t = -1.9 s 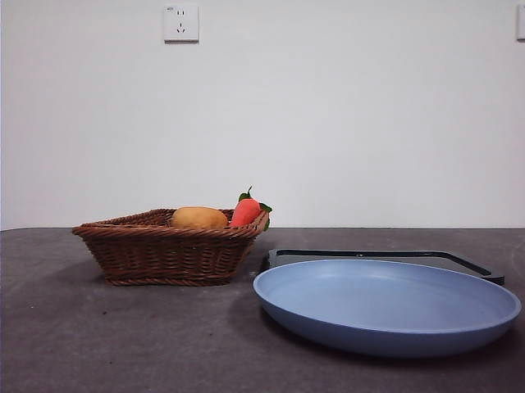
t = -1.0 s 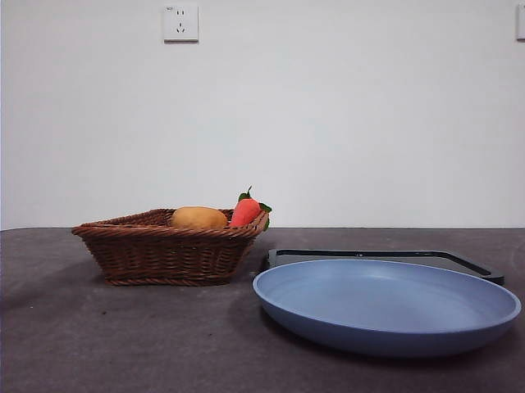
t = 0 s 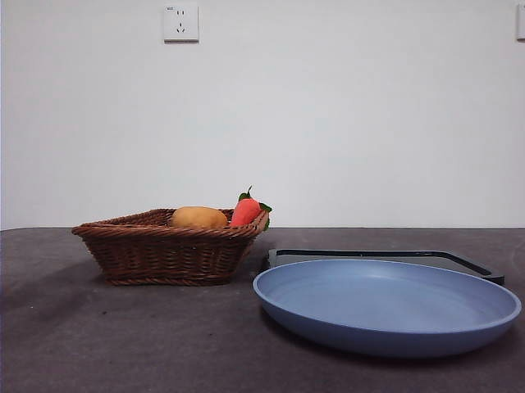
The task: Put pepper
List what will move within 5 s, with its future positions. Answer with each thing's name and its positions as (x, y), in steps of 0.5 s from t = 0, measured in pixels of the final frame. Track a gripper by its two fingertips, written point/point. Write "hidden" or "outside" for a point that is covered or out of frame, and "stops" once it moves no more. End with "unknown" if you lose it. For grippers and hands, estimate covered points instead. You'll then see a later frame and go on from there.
blue plate: (386, 307) (386, 307) (386, 307) (384, 283) (420, 157) (436, 114) (436, 114) (436, 114) (431, 127) (380, 183) (328, 193)
green pepper: hidden hidden hidden hidden hidden hidden hidden hidden (191, 187) (273, 109) (274, 171)
left gripper: outside outside outside outside (105, 151)/(156, 132) (133, 213)/(183, 201) (131, 256)/(188, 243) (161, 255)/(183, 249) (176, 188)/(194, 179) (256, 122)/(275, 100) (252, 168)/(284, 172)
right gripper: outside (487, 176)/(523, 178) (471, 277)/(509, 286) (464, 263)/(477, 272) (511, 142)/(516, 150) outside outside outside (523, 110)/(523, 120) (464, 181)/(472, 188) (416, 192)/(423, 197)

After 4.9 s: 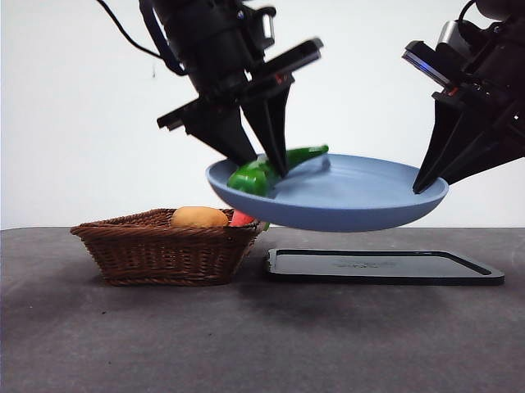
blue plate: (327, 192) (329, 194) (349, 201) (374, 230) (370, 253) stops
green pepper: (272, 170) (281, 175) (309, 187) (345, 221) (345, 244) stops
left gripper: (253, 170)/(283, 176) (250, 163)/(287, 157) (249, 159)/(290, 146) outside outside outside outside outside outside outside outside
right gripper: (415, 192)/(422, 196) (419, 195)/(426, 200) (434, 203)/(441, 207) (447, 231)/(453, 236) (436, 235)/(452, 242) (456, 112)/(484, 125) outside outside outside outside outside

